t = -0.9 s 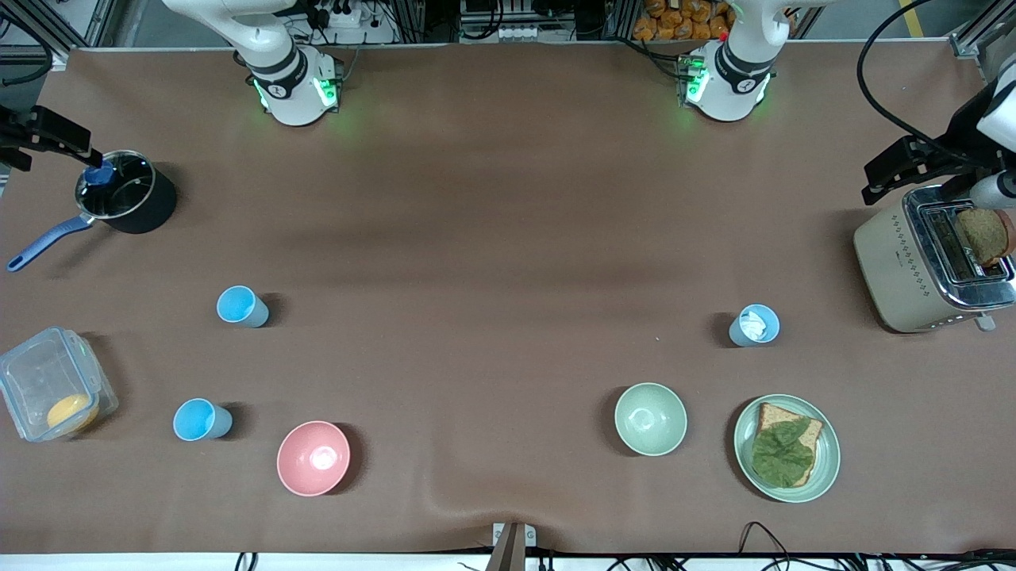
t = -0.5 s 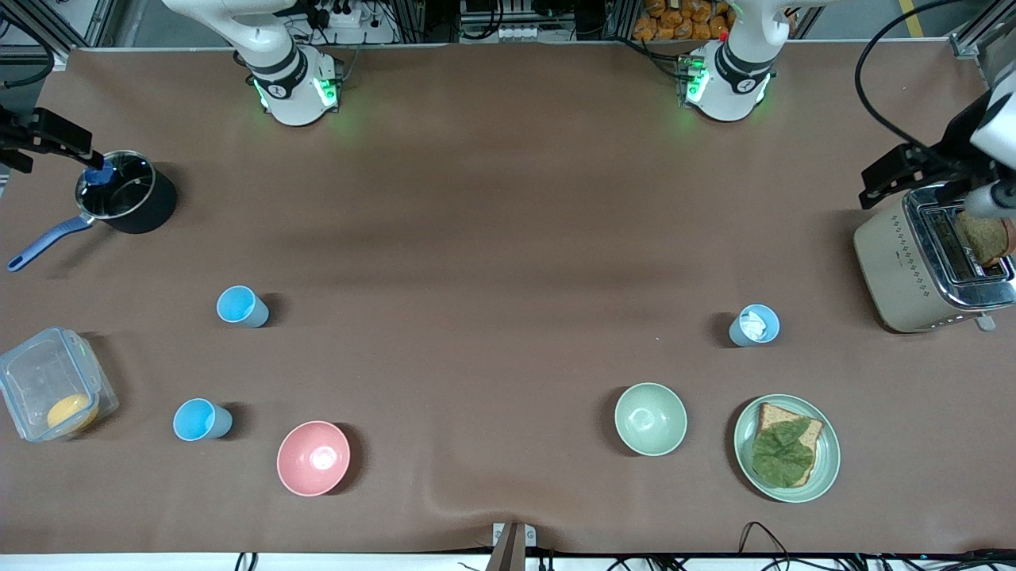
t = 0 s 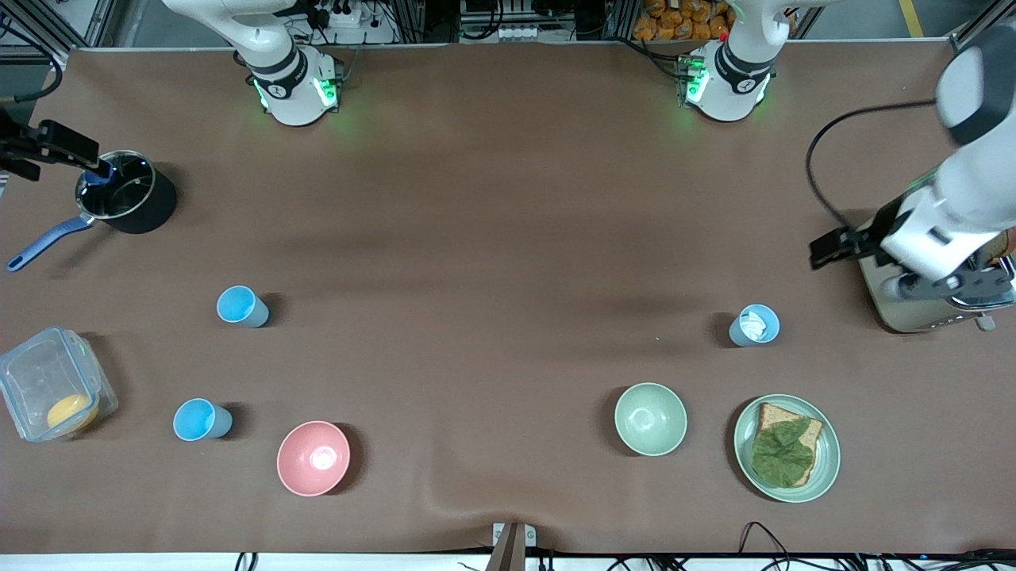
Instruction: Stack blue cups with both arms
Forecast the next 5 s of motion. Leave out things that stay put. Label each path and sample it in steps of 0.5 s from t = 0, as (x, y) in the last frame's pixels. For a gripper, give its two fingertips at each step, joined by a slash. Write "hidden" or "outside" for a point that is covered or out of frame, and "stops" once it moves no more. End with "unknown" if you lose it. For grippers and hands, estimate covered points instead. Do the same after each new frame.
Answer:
bright blue cup: (243, 306) (243, 306) (243, 306) (243, 306) (243, 306) (243, 306) (242, 310) (247, 310) (258, 305) (290, 301) (374, 283)
pale blue cup with white contents: (754, 325) (754, 325) (754, 325) (754, 325) (741, 326) (688, 323) (567, 272) (497, 242) (486, 240) stops
robot's left gripper: (815, 264)/(874, 261) (777, 293)/(829, 290) (759, 318)/(805, 316) (759, 322)/(793, 320) (769, 324)/(771, 324) (709, 324)/(710, 323) (571, 263)/(572, 263) (494, 228)/(495, 227) (477, 244)/(501, 238) (526, 250)/(573, 232) (670, 255)/(726, 235)
robot's right gripper: (42, 175)/(107, 172) (69, 198)/(126, 199) (141, 268)/(188, 271) (169, 308)/(212, 312) (185, 306)/(225, 311) (195, 309)/(234, 314) (209, 310)/(232, 312) (222, 310)/(224, 311) (227, 306)/(228, 306) (269, 295)/(270, 295) (370, 278)/(372, 279)

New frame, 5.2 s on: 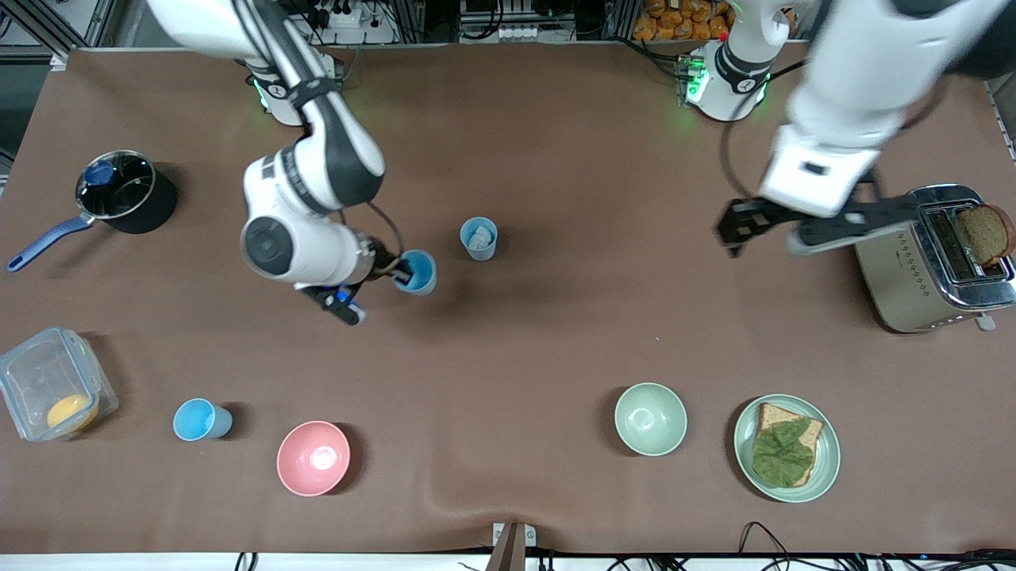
bright blue cup: (416, 273) (463, 238) (472, 232) stops
robot's left gripper: (733, 252)/(796, 236) (805, 242)/(878, 237) (859, 201)/(939, 196) (866, 195)/(941, 192) (860, 199)/(934, 197) (861, 198)/(936, 198) (853, 195)/(926, 196) stops
robot's right gripper: (403, 263)/(405, 265) (456, 223)/(457, 225) (462, 220)/(463, 221) (465, 216)/(467, 217) (466, 212)/(468, 213) (437, 210)/(463, 231) (273, 247)/(319, 263) (140, 214)/(190, 221) (103, 179)/(159, 184) (78, 176)/(140, 181) (61, 182)/(124, 185)

